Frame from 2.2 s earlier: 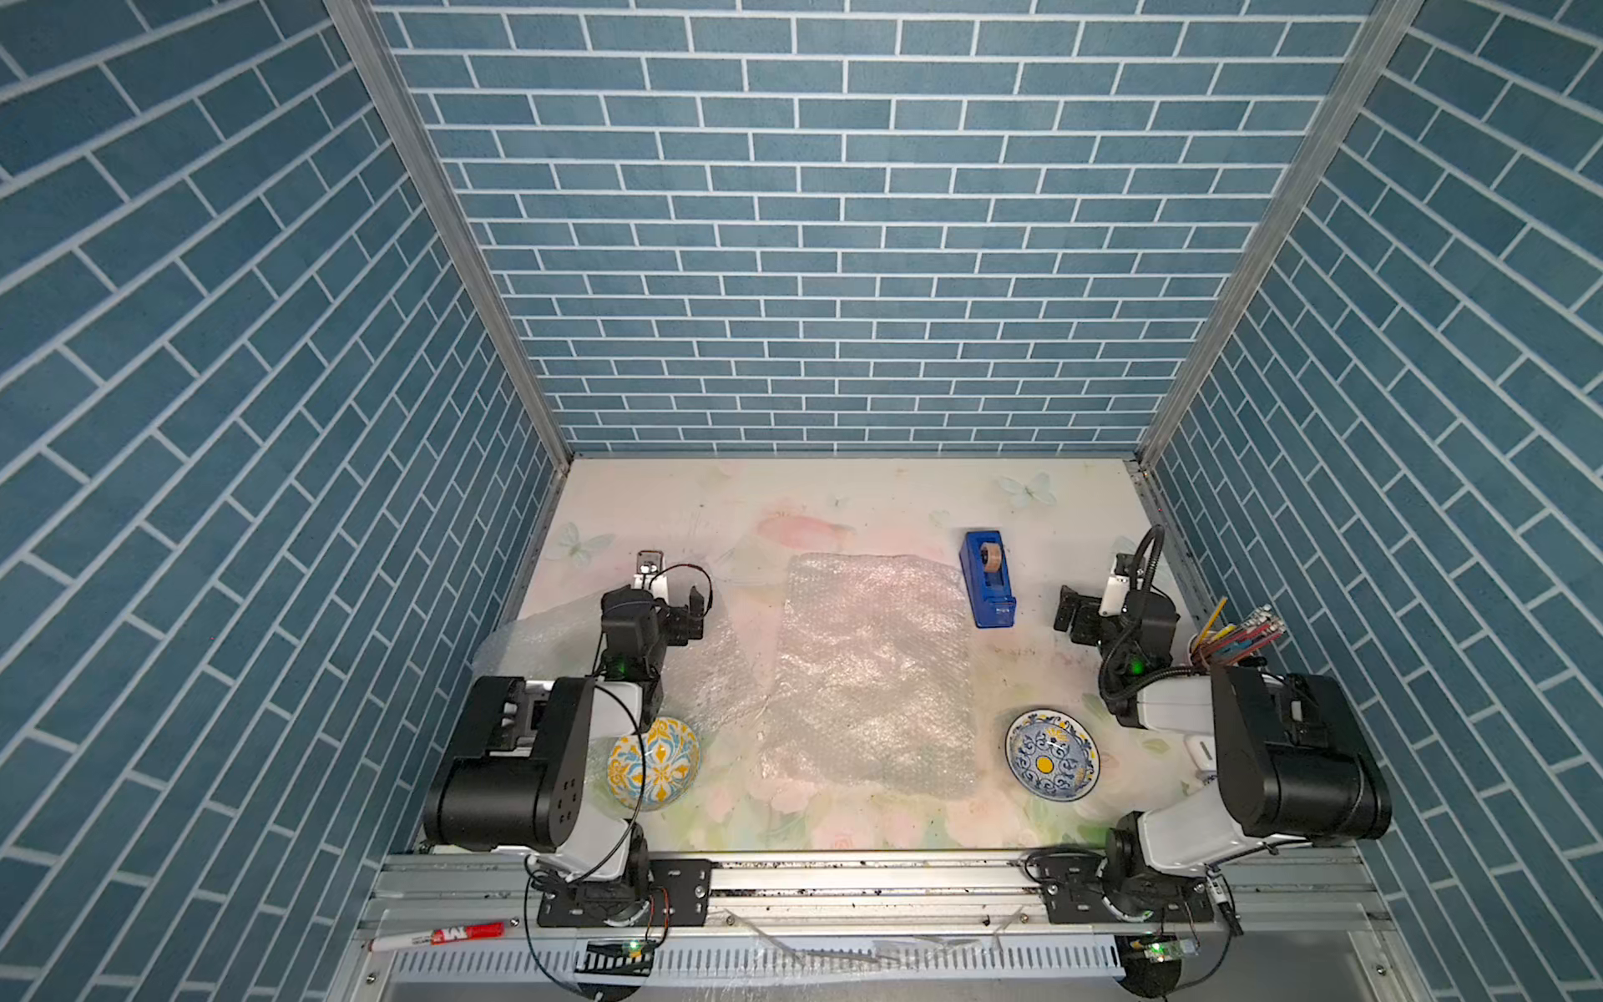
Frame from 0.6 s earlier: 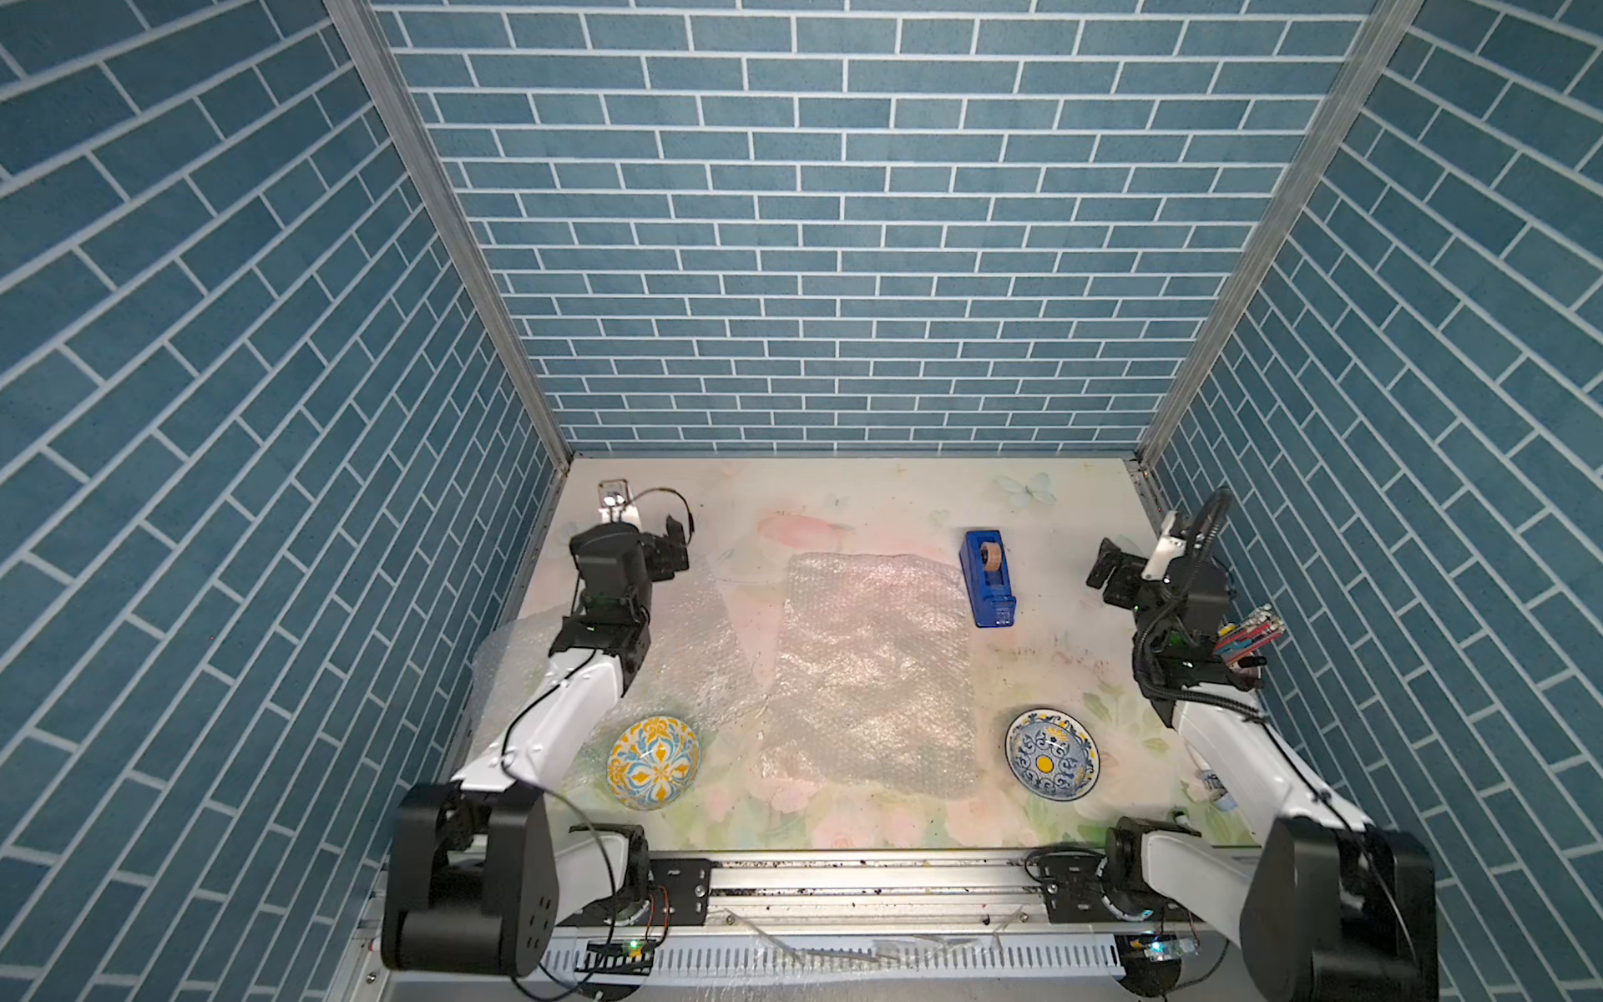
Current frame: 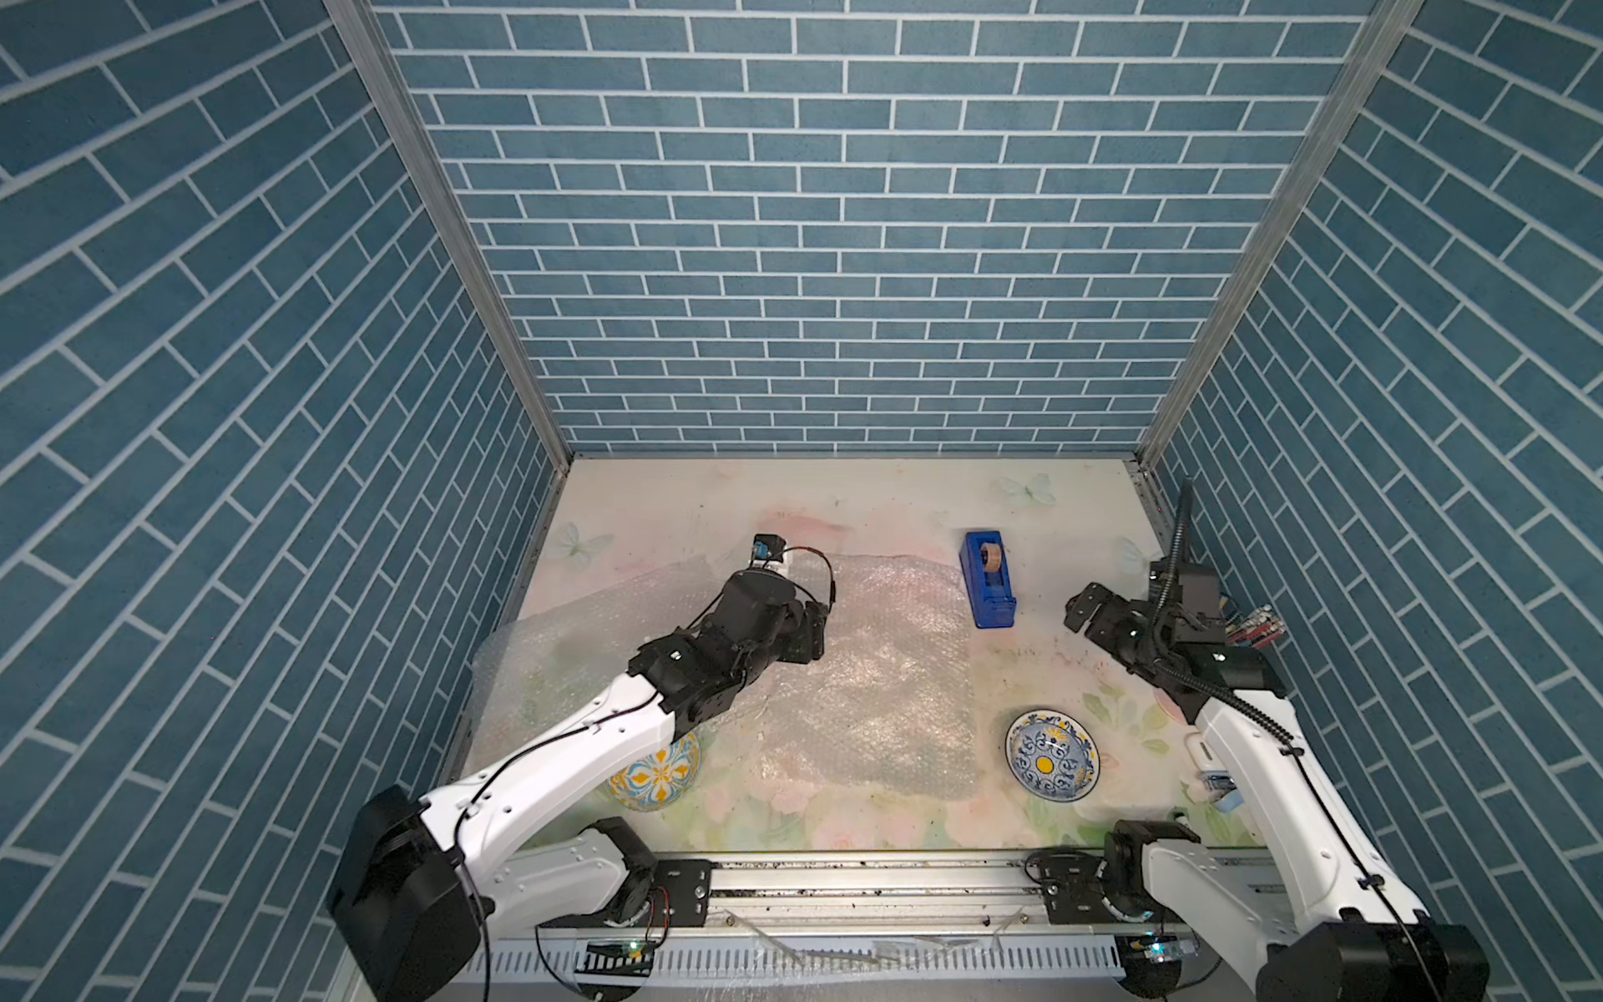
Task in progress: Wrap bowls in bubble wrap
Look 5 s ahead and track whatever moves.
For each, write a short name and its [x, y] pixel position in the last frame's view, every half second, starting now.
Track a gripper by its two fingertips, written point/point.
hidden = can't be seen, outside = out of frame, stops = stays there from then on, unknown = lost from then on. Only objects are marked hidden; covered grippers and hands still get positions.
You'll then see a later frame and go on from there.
blue patterned bowl: [1052, 754] [1052, 754] [1039, 732] [1010, 710] [954, 688] [899, 665] [879, 659] stops
robot's left gripper: [779, 604]/[823, 608] [795, 627]/[834, 630] [793, 631]/[831, 633] [793, 632]/[829, 633] [779, 635]/[813, 636] [771, 633]/[801, 632] [775, 640]/[804, 639] [785, 633]/[817, 630] [804, 641]/[838, 639] [819, 626]/[849, 625] [819, 639]/[848, 638]
robot's right gripper: [1072, 603]/[1126, 639] [1087, 720]/[1138, 755] [1071, 747]/[1099, 767] [1074, 743]/[1075, 744] [975, 650]/[976, 650] [912, 645]/[913, 645] [910, 662]/[916, 663] [918, 653]/[948, 655] [949, 708]/[995, 710] [953, 780]/[986, 785] [938, 731]/[938, 731]

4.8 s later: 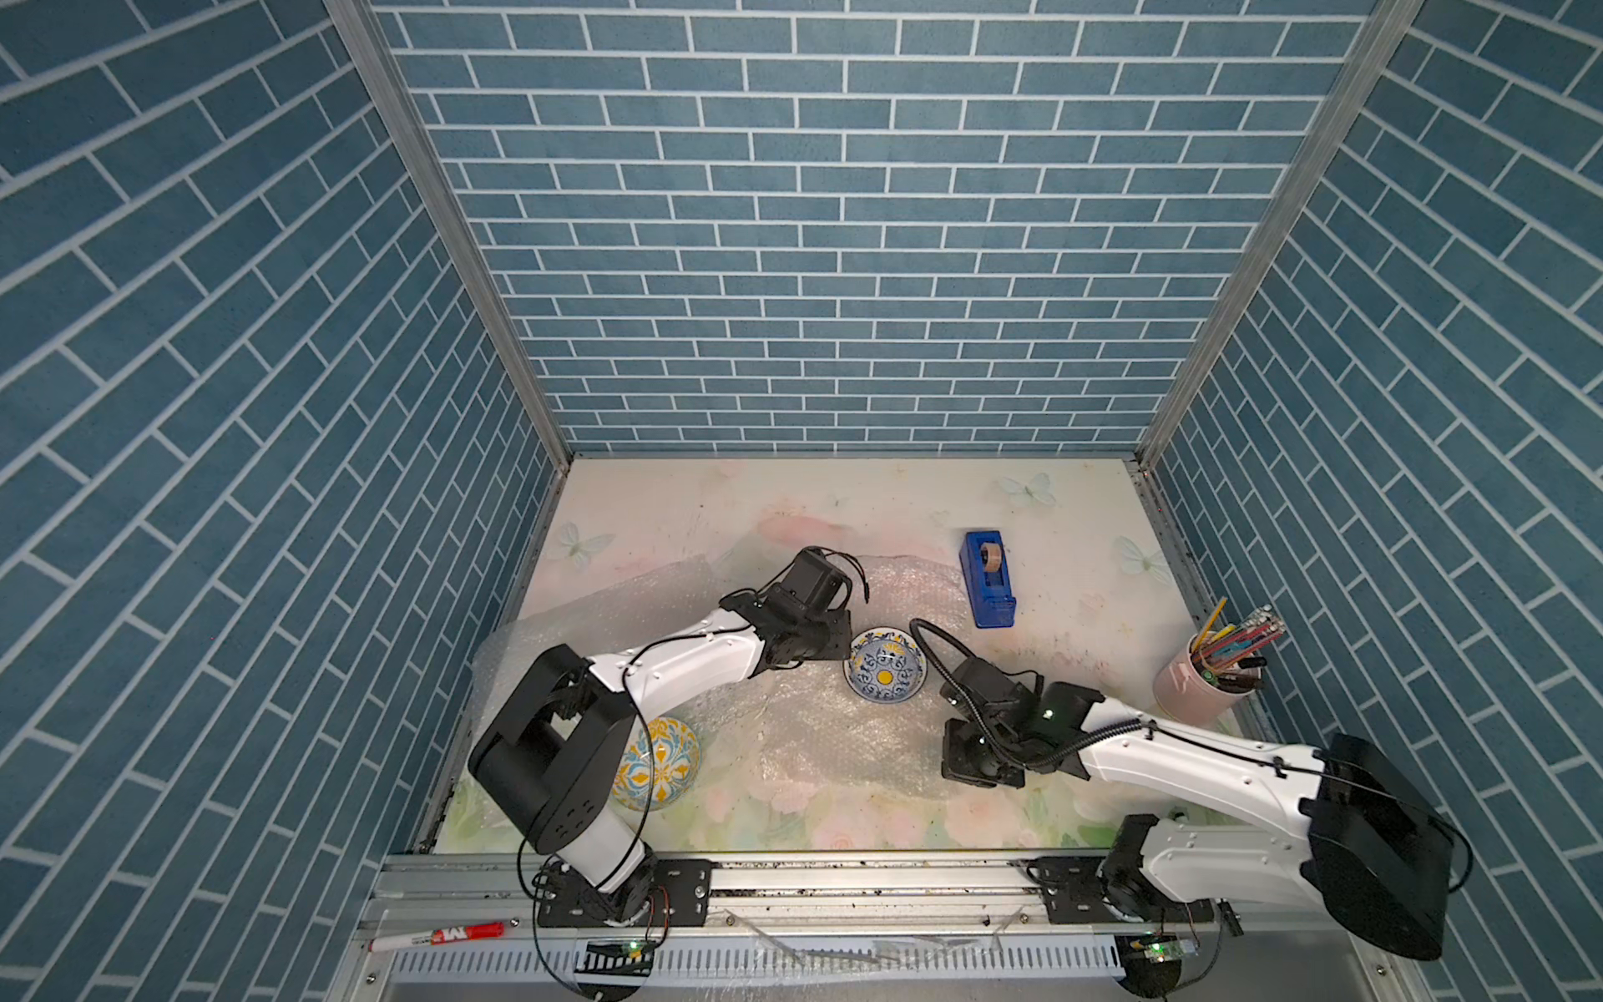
robot's left gripper: [820, 635]/[849, 635] [821, 639]/[846, 639] [812, 641]/[834, 639] [847, 652]/[868, 648] [856, 666]/[875, 662] [854, 670]/[873, 666] [846, 670]/[866, 666] [768, 619]/[799, 608] [735, 624]/[760, 614] [774, 605]/[774, 605] [845, 594]/[845, 594]
robot's right gripper: [950, 770]/[950, 770] [917, 680]/[917, 680] [891, 636]/[891, 636] [878, 645]/[882, 645] [873, 629]/[886, 632] [894, 612]/[906, 614] [885, 650]/[891, 651] stops

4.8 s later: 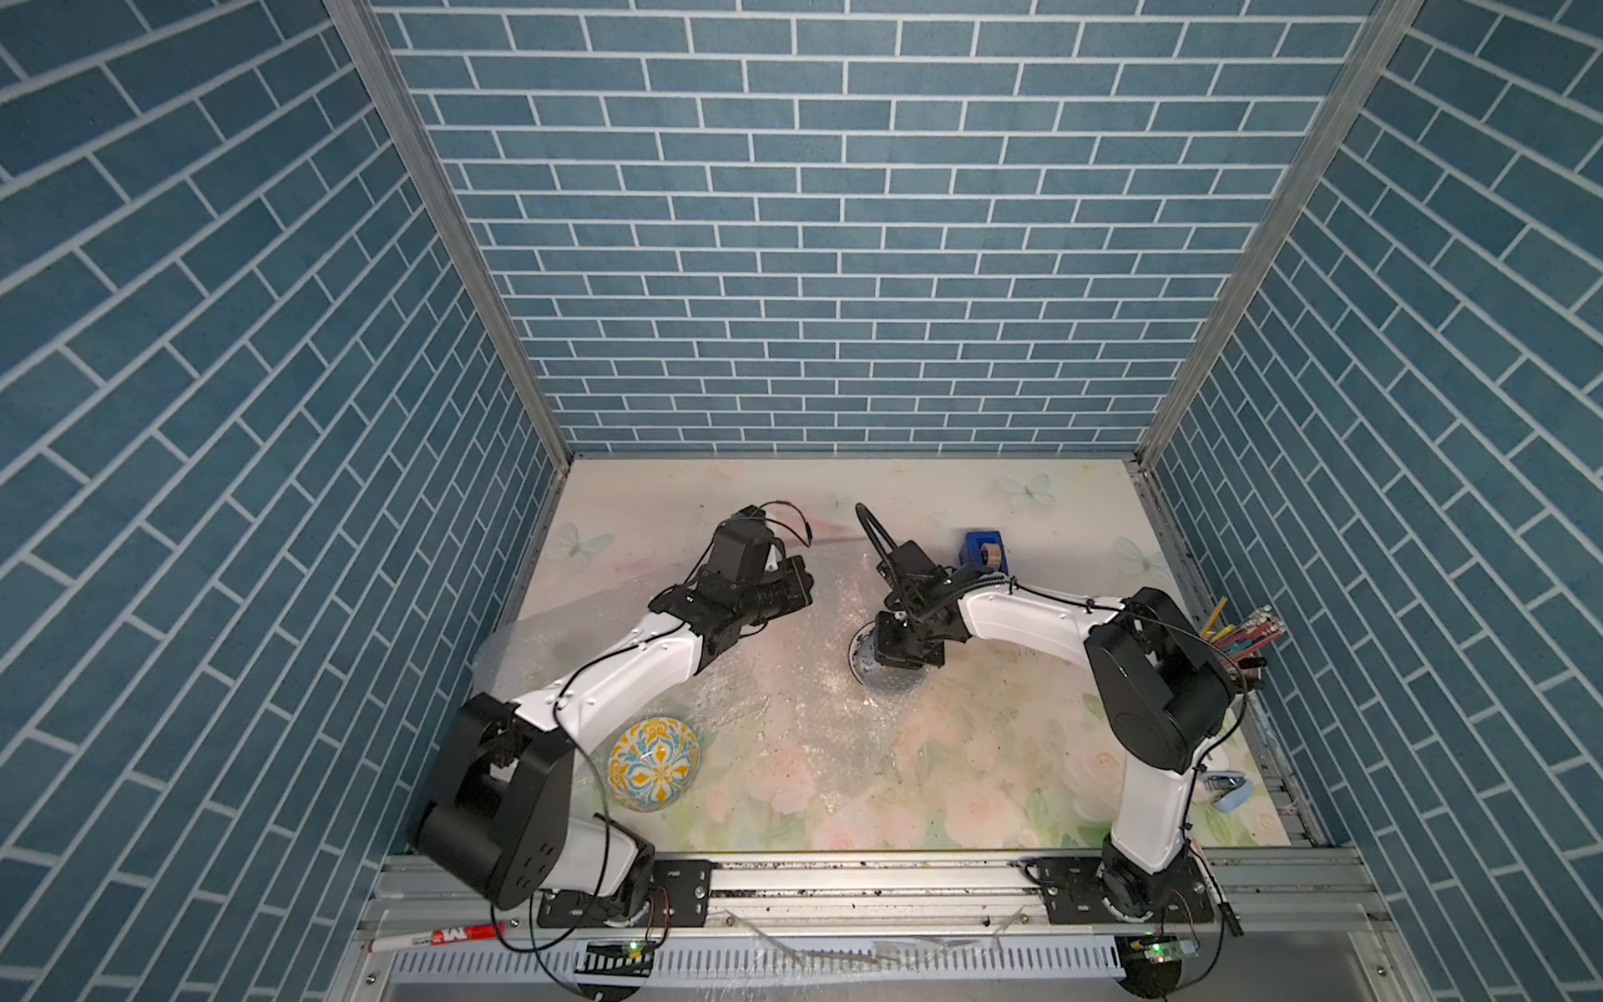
robot's left gripper: [810, 580]/[810, 580] [866, 642]/[866, 642] [864, 666]/[864, 666] [870, 657]/[870, 657] [908, 649]/[908, 649] [906, 683]/[906, 683] [907, 682]/[907, 682] [894, 678]/[913, 674] [827, 652]/[854, 645] [808, 659]/[833, 651] [833, 654]/[848, 649]
robot's right gripper: [882, 660]/[885, 661] [880, 654]/[883, 655] [887, 628]/[895, 631] [928, 669]/[942, 673] [917, 663]/[925, 666] [922, 648]/[933, 653] [901, 624]/[910, 628] [896, 654]/[900, 656] stops

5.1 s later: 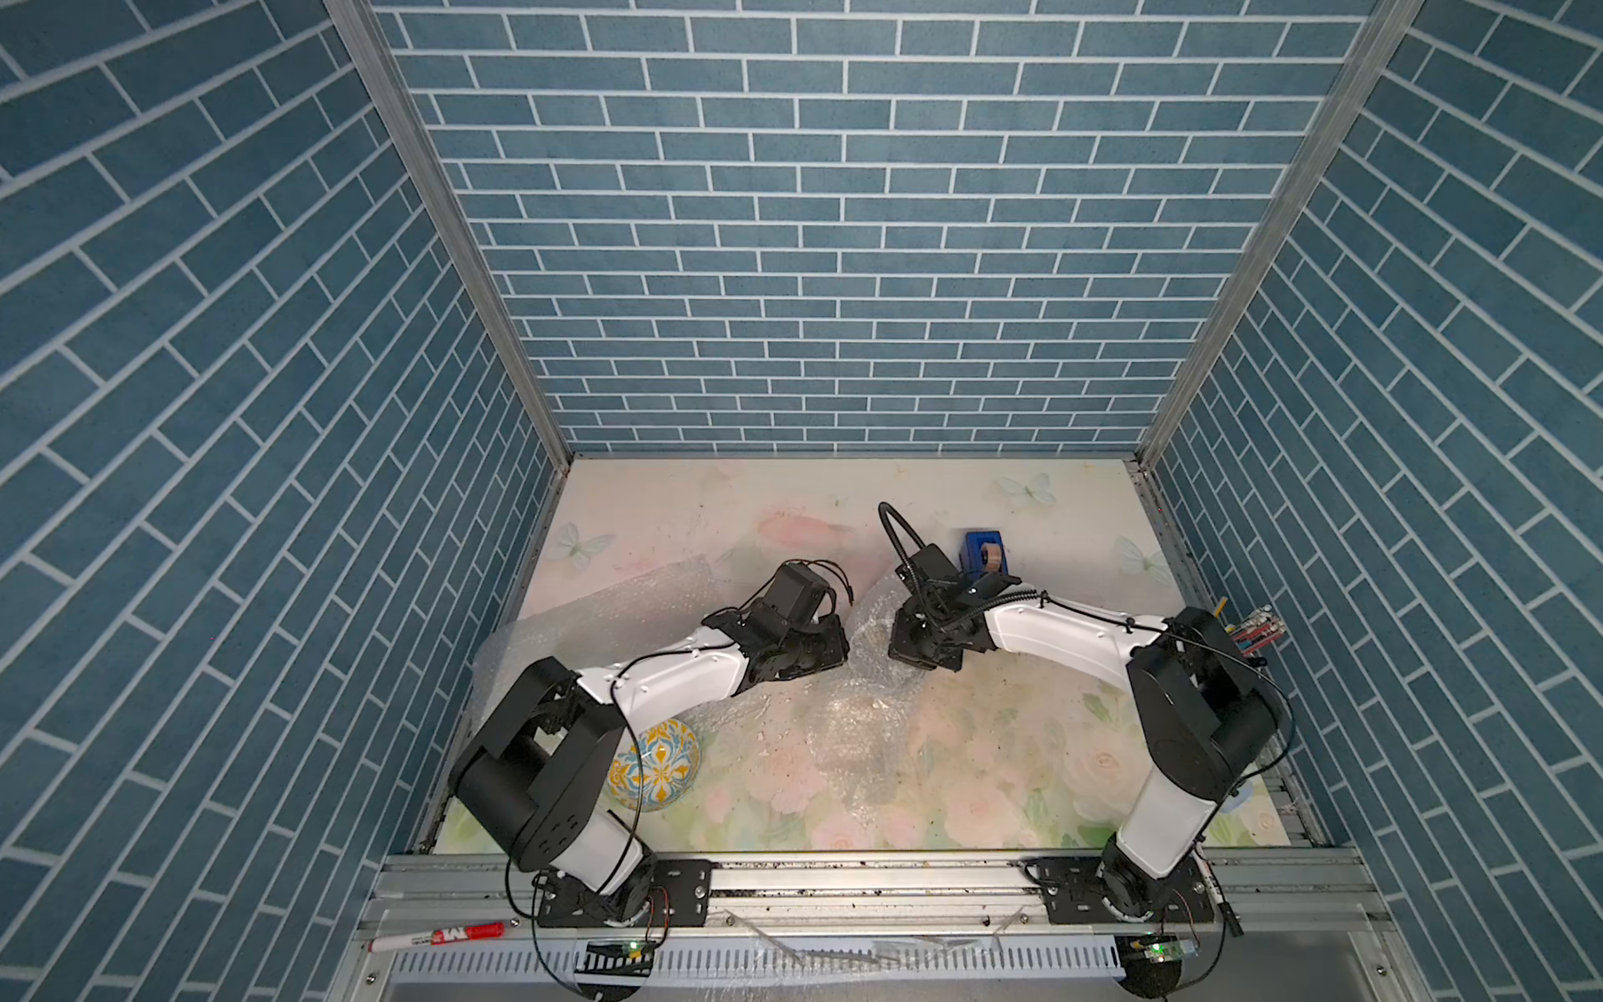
robot's left gripper: [840, 649]/[848, 647] [864, 641]/[864, 641] [874, 657]/[874, 657] stops
robot's right gripper: [902, 655]/[902, 655] [892, 661]/[892, 661] [888, 653]/[894, 655] [915, 639]/[935, 645] [904, 659]/[906, 659] [887, 668]/[889, 669] [918, 601]/[949, 616] [905, 571]/[939, 585] [919, 594]/[928, 597] [917, 580]/[917, 580] [880, 612]/[880, 612]

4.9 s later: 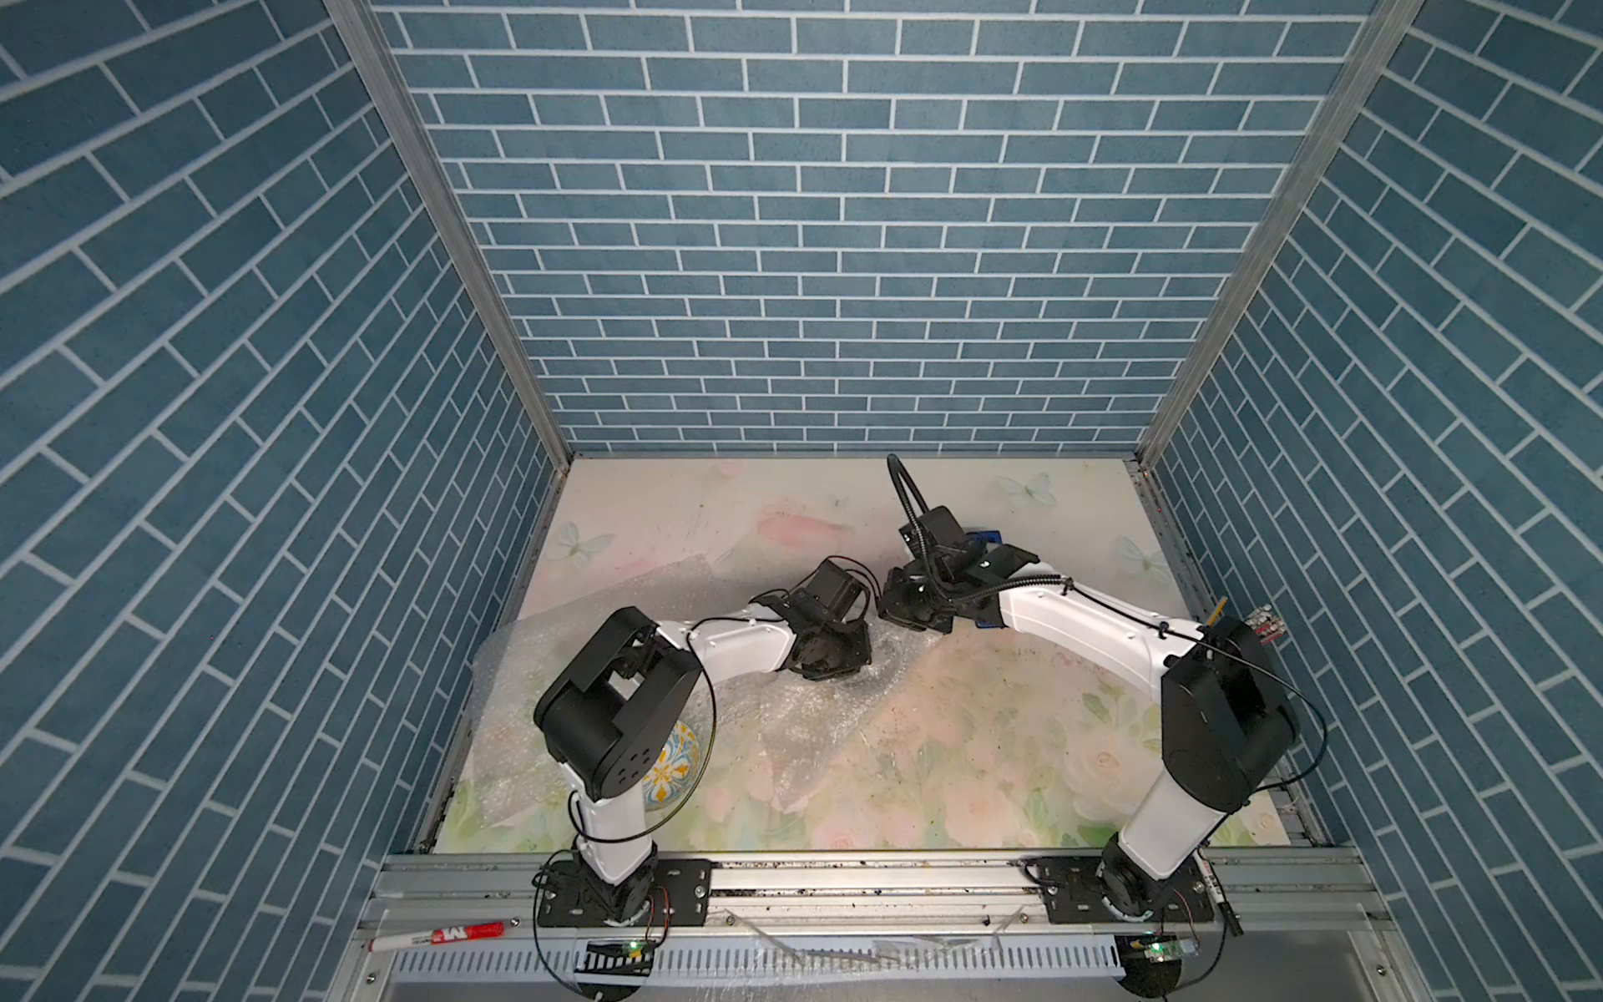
robot's left gripper: [862, 661]/[862, 661] [862, 662]/[862, 662] [855, 661]/[857, 660] [858, 643]/[861, 642] [852, 638]/[855, 637] [861, 644]/[865, 642] [857, 657]/[860, 656] [856, 657]/[858, 655] [835, 659]/[854, 648] [754, 666]/[796, 643] [719, 760]/[760, 730]
robot's right gripper: [885, 611]/[885, 611] [868, 634]/[868, 634] [861, 633]/[861, 633] [871, 630]/[871, 630] [868, 636]/[868, 636] [864, 635]/[874, 638] [872, 605]/[884, 609] [860, 642]/[862, 643] stops

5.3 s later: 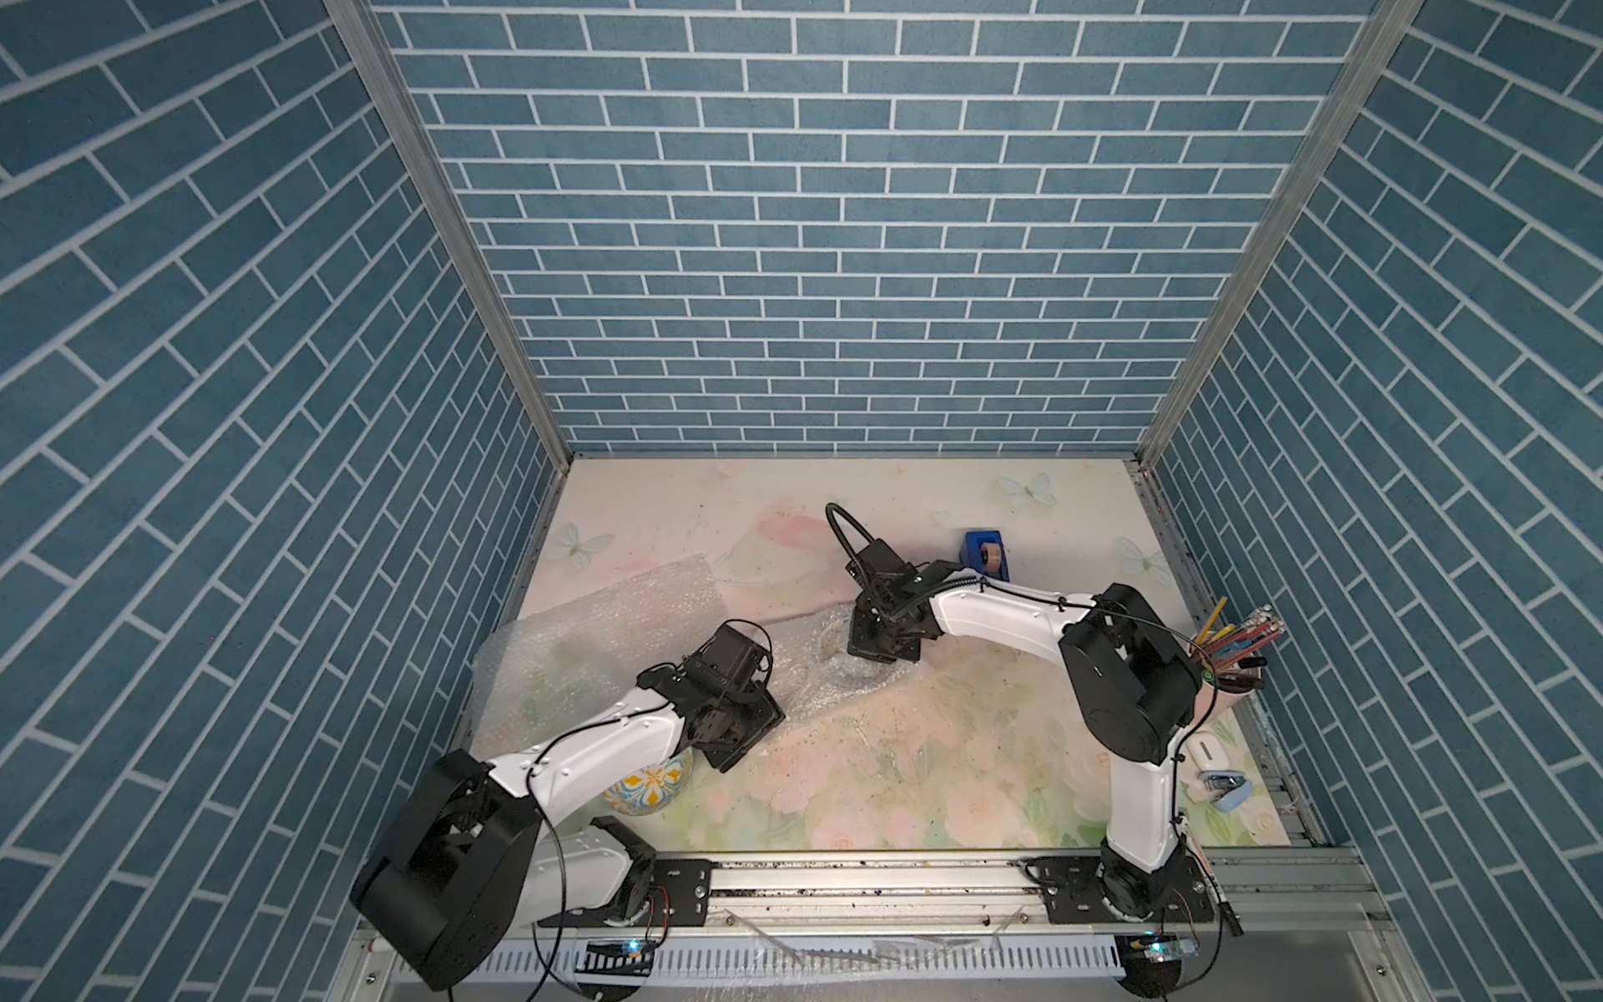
clear bubble wrap sheet: [811, 671] [839, 654] [855, 651] [853, 651] [846, 651] [845, 651] [851, 651] [860, 651] stops
robot's left gripper: [747, 747]/[778, 719] [813, 620]/[813, 620] [852, 624]/[852, 624] [862, 625]/[862, 625] [792, 687]/[792, 687] [822, 653]/[826, 651] [844, 652]/[844, 652] [866, 635]/[869, 634] [863, 645]/[870, 644] [862, 642]/[875, 641] [790, 624]/[820, 614]
robot's right gripper: [865, 653]/[865, 653] [859, 651]/[859, 651] [858, 654]/[858, 654] [870, 652]/[874, 654] [850, 597]/[857, 600] [853, 624]/[866, 628] [870, 630]/[885, 634] [886, 612]/[909, 620] [848, 609]/[876, 618] [854, 619]/[854, 619] [879, 641]/[879, 641]

